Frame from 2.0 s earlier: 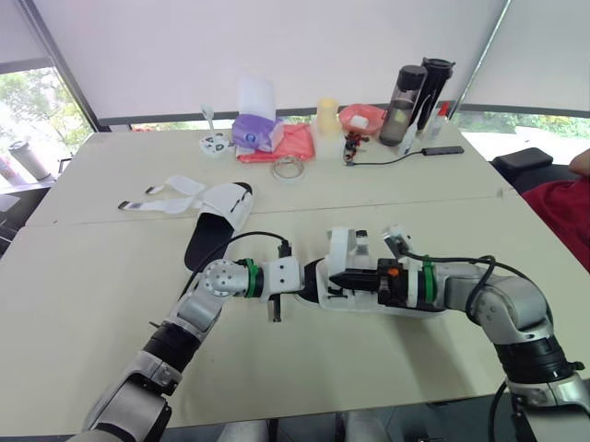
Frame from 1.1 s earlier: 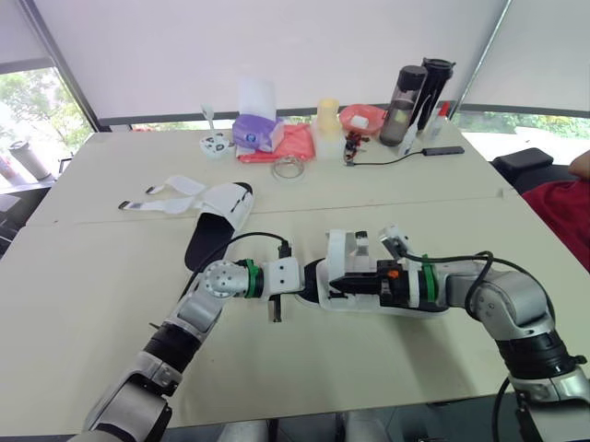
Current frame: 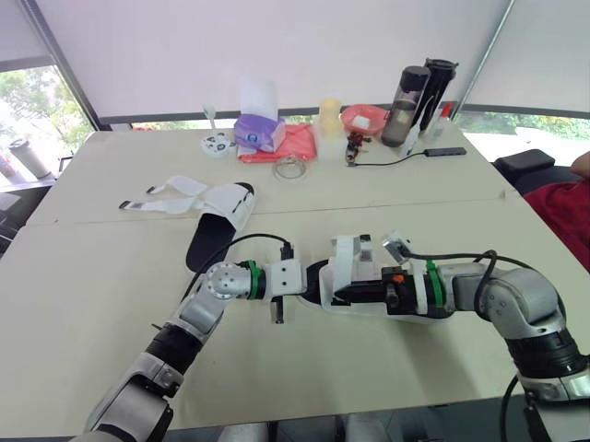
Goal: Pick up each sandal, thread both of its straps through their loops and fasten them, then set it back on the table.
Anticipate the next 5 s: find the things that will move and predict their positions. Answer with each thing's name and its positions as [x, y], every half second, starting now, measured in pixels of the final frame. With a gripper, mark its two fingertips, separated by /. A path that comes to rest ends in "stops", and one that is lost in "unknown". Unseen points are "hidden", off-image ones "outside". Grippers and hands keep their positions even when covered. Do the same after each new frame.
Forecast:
right gripper: [335, 292]/[335, 296] [335, 294]/[335, 297] [334, 299]/[333, 303] [326, 290]/[324, 294] [330, 280]/[330, 283] [332, 288]/[331, 290] [341, 297]/[335, 307] [352, 306]/[340, 327] [358, 313]/[343, 339] [349, 307]/[340, 320] [344, 304]/[338, 313]

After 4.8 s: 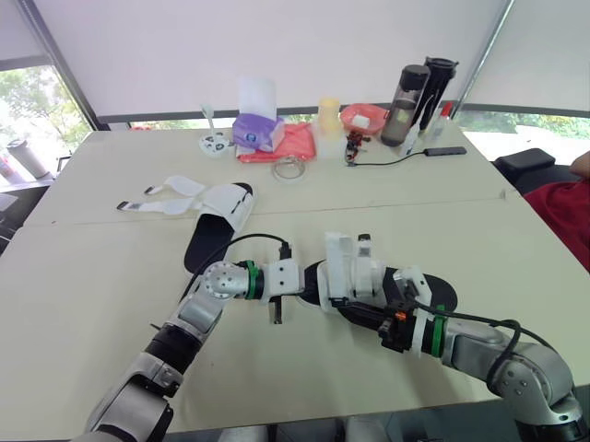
right gripper: [343, 303]/[338, 309] [346, 306]/[338, 317] [349, 308]/[337, 325] [349, 309]/[333, 335] [346, 309]/[333, 329] [340, 310]/[332, 322] [335, 310]/[332, 314] [343, 365]/[341, 368] [339, 331]/[337, 337] [320, 284]/[318, 287] [332, 241]/[327, 249]

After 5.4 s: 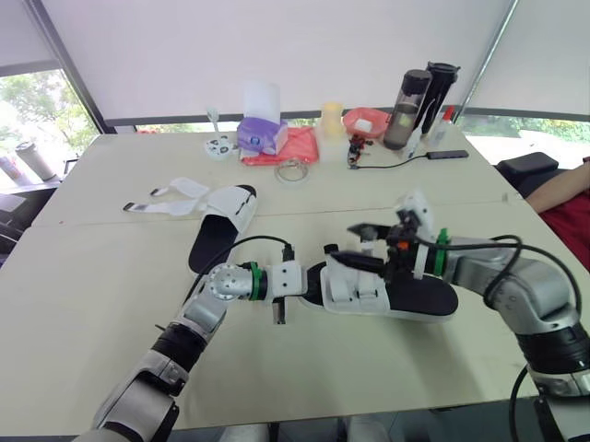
white and black sandal: [377, 289] [377, 289] [378, 287] [376, 284] [376, 284] [377, 285] [377, 285] [372, 283] [367, 281] [366, 281] [365, 275]
white and black sandal: [221, 228] [221, 228] [221, 228] [221, 228] [221, 228] [221, 228] [221, 228] [215, 227] [210, 226] stops
left gripper: [316, 286]/[314, 292] [317, 287]/[315, 293] [317, 287]/[315, 293] [318, 286]/[316, 292] [318, 286]/[316, 292] [319, 286]/[317, 291] [319, 285]/[317, 291] [304, 284]/[303, 289] [290, 283]/[289, 287] stops
right gripper: [347, 229]/[329, 254] [330, 240]/[324, 253] [325, 237]/[324, 240] [330, 234]/[330, 238] [335, 235]/[334, 239] [343, 238]/[337, 247] [361, 227]/[341, 255] [374, 250]/[362, 270] [387, 273]/[383, 284] [366, 273]/[368, 281] [352, 268]/[356, 274]

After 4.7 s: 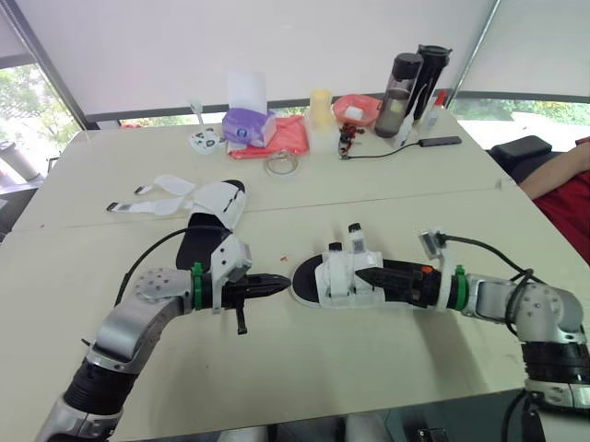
white and black sandal: [366, 281] [364, 271] [446, 219] [459, 237] [461, 239] [460, 239] [471, 243] [468, 242] stops
white and black sandal: [208, 226] [206, 226] [204, 227] [199, 227] [199, 227] [202, 227] [210, 225] [208, 225] [208, 224] [239, 230] [263, 245]
left gripper: [290, 281]/[290, 285] [290, 285]/[290, 289] [311, 259]/[311, 262] [313, 256]/[313, 259] [299, 266]/[299, 270] [244, 219]/[262, 236] [192, 191]/[212, 208] [206, 184]/[216, 204] [218, 188]/[220, 201] [258, 208]/[255, 215] [284, 229]/[279, 235]
right gripper: [355, 272]/[359, 278] [350, 266]/[354, 272] [435, 187]/[433, 193] [447, 204]/[448, 213] [431, 204]/[442, 222] [385, 272]/[368, 286] [331, 255]/[313, 286] [332, 248]/[311, 276] [334, 243]/[312, 269] [355, 242]/[332, 266] [368, 245]/[347, 269]

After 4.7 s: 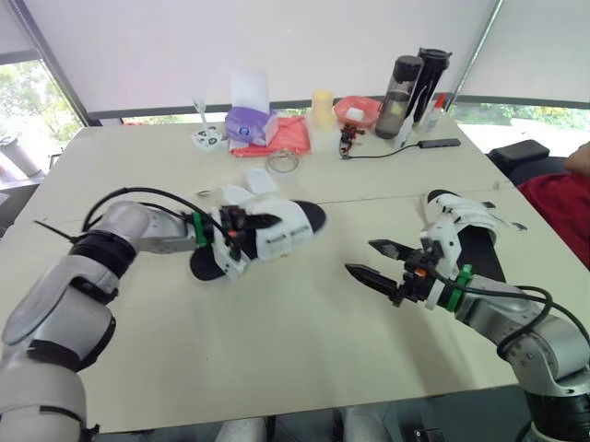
white and black sandal: [466, 242] [465, 242] [463, 242] [462, 241] [462, 241] [459, 240] [449, 237] [446, 236] [442, 234] stops
white and black sandal: [259, 235] [266, 251] [272, 268] [278, 285] [279, 285] [277, 285] [271, 285] [268, 285] [264, 286] stops
left gripper: [281, 219]/[277, 226] [285, 235]/[281, 241] [289, 250]/[285, 256] [293, 266]/[289, 272] [313, 261]/[306, 271] [267, 240]/[265, 273] [225, 194]/[247, 228] [227, 215]/[247, 243] [242, 230]/[259, 248] [253, 225]/[263, 236] [262, 215]/[265, 220]
right gripper: [368, 242]/[345, 265] [369, 246]/[348, 272] [370, 251]/[351, 278] [371, 255]/[354, 285] [357, 279]/[354, 284] [332, 285]/[331, 289] [324, 291]/[324, 296] [321, 285]/[321, 292] [317, 283]/[317, 290] stops

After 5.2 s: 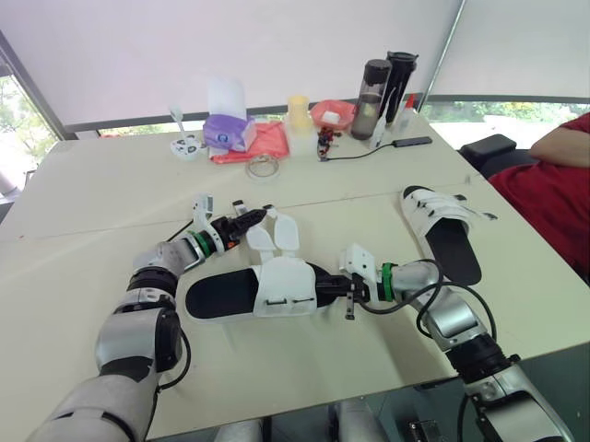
left gripper: [265, 211]/[266, 214] [265, 196]/[265, 200] [297, 250]/[296, 254] [265, 237]/[267, 262] [249, 243]/[255, 279] [260, 276]/[270, 312] [270, 310]/[284, 345] [287, 327]/[294, 344] [291, 325]/[292, 329] [279, 306]/[279, 310] [277, 292]/[277, 296]

